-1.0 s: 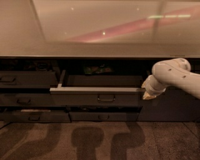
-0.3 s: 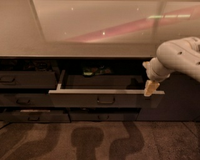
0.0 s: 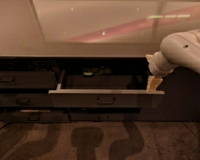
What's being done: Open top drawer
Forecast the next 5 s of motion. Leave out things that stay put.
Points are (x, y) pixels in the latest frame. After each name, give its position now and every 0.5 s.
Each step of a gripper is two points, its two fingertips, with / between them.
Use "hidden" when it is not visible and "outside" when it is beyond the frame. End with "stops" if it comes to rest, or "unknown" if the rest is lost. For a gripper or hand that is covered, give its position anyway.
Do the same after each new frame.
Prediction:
green chip bag: (97, 69) (97, 69) (97, 69) (97, 69) (97, 69) (97, 69) (97, 69) (97, 70) (97, 72) (97, 73) (97, 74)
robot gripper: (146, 56)/(149, 91) (145, 59)/(147, 90) (144, 68)/(144, 83) (144, 74)/(145, 78) (144, 77)/(145, 80) (142, 78)/(143, 81) (143, 80)/(144, 82) (143, 82)/(144, 85) (139, 86)/(140, 88) (135, 89)/(137, 92) (134, 92)/(136, 95)

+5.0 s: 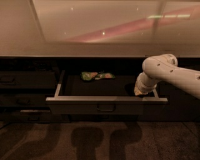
gray drawer: (107, 93) (107, 94) (107, 97) (107, 102) (107, 109) (108, 113) (108, 115) (108, 117) (108, 119) stops
green chip bag: (97, 74) (97, 75) (97, 77) (97, 82) (97, 91) (96, 95) (96, 98) (96, 101) (96, 106) stops
robot gripper: (134, 92)/(136, 95) (137, 92)/(139, 98) (137, 88)/(141, 102) (139, 82)/(143, 110) (147, 83)/(148, 118) (145, 85)/(146, 121) (142, 92)/(144, 130) (140, 99)/(141, 139) (137, 109)/(140, 152) (139, 108)/(142, 151) (141, 102)/(143, 146)

